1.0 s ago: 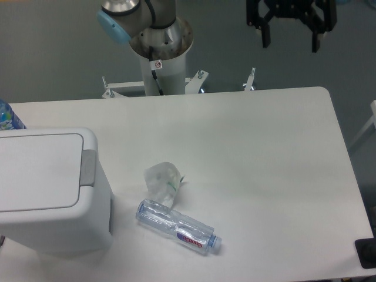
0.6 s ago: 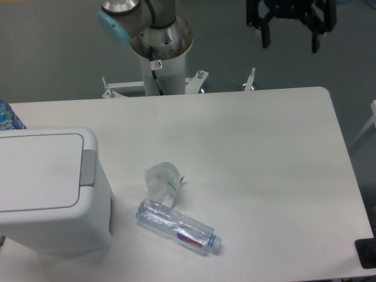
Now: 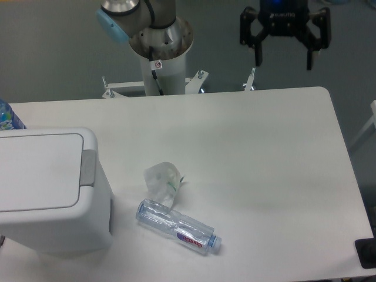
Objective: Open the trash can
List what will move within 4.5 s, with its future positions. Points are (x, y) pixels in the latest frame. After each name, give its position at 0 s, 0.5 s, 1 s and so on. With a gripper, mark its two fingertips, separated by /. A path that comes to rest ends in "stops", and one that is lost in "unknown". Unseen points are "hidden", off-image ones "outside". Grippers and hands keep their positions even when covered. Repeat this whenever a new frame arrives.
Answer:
gripper: (309, 66)/(262, 63) (294, 87)/(244, 91) (246, 122)/(198, 127) (196, 161)/(149, 168) (171, 166)/(124, 171) (156, 166)/(109, 170) (145, 168)/(99, 170) (143, 168)/(97, 170) stops

